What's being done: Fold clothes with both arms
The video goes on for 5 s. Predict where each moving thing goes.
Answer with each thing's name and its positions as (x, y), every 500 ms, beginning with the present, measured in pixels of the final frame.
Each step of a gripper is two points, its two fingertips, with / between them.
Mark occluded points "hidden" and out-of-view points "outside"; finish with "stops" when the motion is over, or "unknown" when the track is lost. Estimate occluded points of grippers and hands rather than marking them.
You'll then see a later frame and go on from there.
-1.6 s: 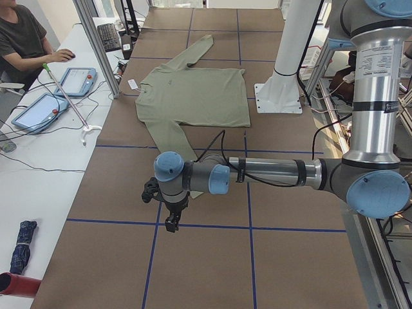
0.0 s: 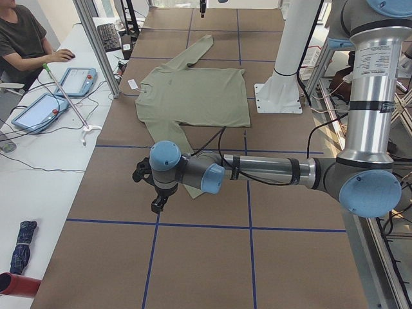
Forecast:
robot's left gripper: (161, 209)/(173, 189) (160, 208)/(171, 188) (160, 207)/(171, 187) (159, 206)/(171, 187) (158, 206)/(170, 186) (158, 206)/(169, 186) (157, 205)/(168, 185) (154, 201)/(165, 182) (152, 200)/(164, 181) (150, 206)/(161, 186) (148, 211)/(160, 191)
robot's right gripper: (203, 18)/(202, 13) (208, 31)/(207, 26) (210, 37)/(209, 32) (211, 39)/(209, 34) (211, 40)/(210, 37) (209, 40)/(209, 39) (205, 37)/(205, 36) (186, 39)/(186, 38) (171, 49)/(171, 49) (179, 78)/(179, 78) (187, 97)/(187, 96)

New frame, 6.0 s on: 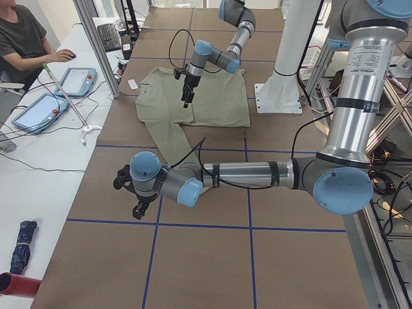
robot's left gripper: (142, 213)/(155, 194) (147, 208)/(156, 188) (173, 201)/(177, 182) (199, 187)/(198, 169) (202, 189)/(199, 173) (201, 195)/(198, 179) (200, 198)/(197, 182) (200, 197)/(197, 183) (198, 192)/(197, 187) (199, 183)/(199, 182) (188, 160)/(188, 160)
robot's right gripper: (184, 108)/(183, 102) (186, 103)/(185, 95) (187, 82)/(188, 74) (193, 61)/(194, 54) (196, 50)/(196, 43) (197, 47)/(196, 40) (197, 47)/(196, 40) (197, 46)/(196, 40) (197, 47)/(196, 40) (197, 45)/(196, 38) (201, 40)/(201, 33)

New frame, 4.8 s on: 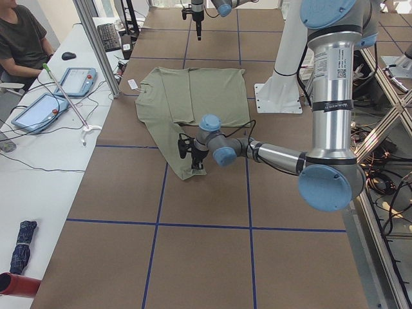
olive green long-sleeve shirt: (187, 105) (187, 103) (189, 100) (191, 97) stops
robot's left gripper: (195, 170)/(195, 170) (171, 131)/(171, 131) (159, 87)/(159, 87) (180, 59)/(180, 58) (186, 59)/(186, 59) (193, 59)/(193, 58) (197, 67)/(194, 58) (194, 73)/(191, 61) (197, 89)/(197, 77) (199, 96)/(200, 83) (200, 98)/(201, 85)
robot's right gripper: (200, 42)/(200, 35) (203, 34)/(203, 27) (204, 27)/(204, 20) (204, 27)/(204, 20) (204, 27)/(204, 20) (202, 27)/(203, 21) (200, 28)/(200, 22) (200, 29)/(201, 22) (209, 40)/(210, 33) (221, 54)/(223, 49) (232, 66)/(234, 60)

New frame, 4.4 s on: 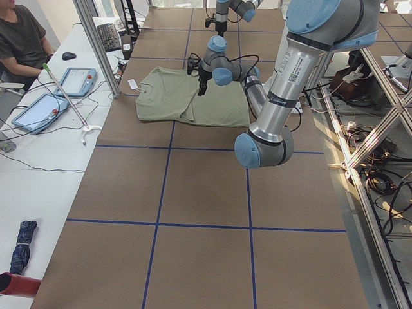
robot's left gripper: (199, 95)/(200, 82) (200, 98)/(201, 84) (200, 98)/(201, 85) (200, 98)/(201, 84) (200, 98)/(201, 85) (200, 98)/(201, 85) (200, 98)/(201, 85) (200, 98)/(201, 85) (202, 102)/(202, 89) (224, 115)/(221, 102) (243, 122)/(239, 110)
robot's right gripper: (219, 52)/(221, 47) (231, 64)/(232, 58) (237, 72)/(238, 65) (239, 74)/(240, 67) (240, 74)/(240, 70) (241, 74)/(241, 69) (242, 74)/(242, 70) (242, 73)/(242, 72) (242, 72)/(242, 72) (240, 70)/(240, 69) (239, 68)/(239, 68)

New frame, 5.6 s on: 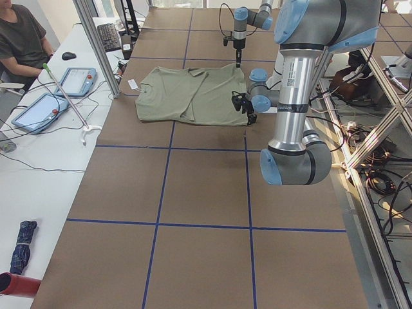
olive green long-sleeve shirt: (193, 95) (193, 95) (193, 95) (193, 95) (196, 94) (199, 92) (205, 91) (205, 92) (197, 93) (190, 95) (184, 94)
robot's left gripper: (248, 125)/(243, 114) (248, 127)/(244, 118) (247, 126)/(244, 121) (246, 123)/(246, 123) (247, 119)/(247, 119) (252, 114)/(252, 114) (264, 108)/(263, 108) (257, 103)/(256, 102) (234, 101)/(234, 100) (206, 99)/(206, 99) (186, 109)/(186, 109)
robot's right gripper: (238, 68)/(238, 68) (238, 68)/(238, 68) (238, 68)/(238, 68) (238, 68)/(238, 68) (238, 65)/(238, 65) (242, 60)/(242, 59) (250, 54)/(250, 54) (245, 53)/(245, 52) (223, 51)/(223, 51) (197, 52)/(197, 52) (179, 55)/(180, 55)

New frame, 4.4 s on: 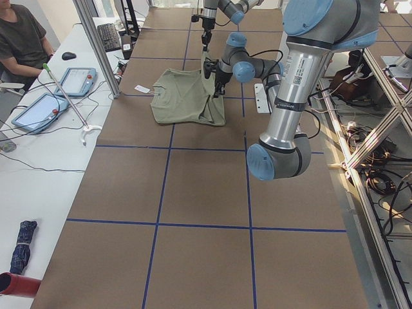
olive green long-sleeve shirt: (191, 95) (185, 94) (182, 94) stops
robot's left gripper: (210, 98)/(210, 98) (189, 108)/(189, 108) (172, 114)/(172, 113) (162, 117)/(162, 117) (160, 117)/(160, 117) (159, 116)/(159, 116) (158, 116)/(158, 115) (159, 117)/(158, 111) (160, 119)/(159, 106) (162, 113)/(161, 100) (164, 113)/(163, 100)
robot's right gripper: (201, 52)/(201, 52) (182, 55)/(182, 54) (169, 62)/(169, 62) (168, 63)/(168, 62) (167, 62)/(167, 62) (167, 63)/(167, 62) (167, 64)/(168, 64) (167, 64)/(168, 64) (167, 64)/(172, 59) (191, 65)/(195, 60) (203, 68)/(206, 63)

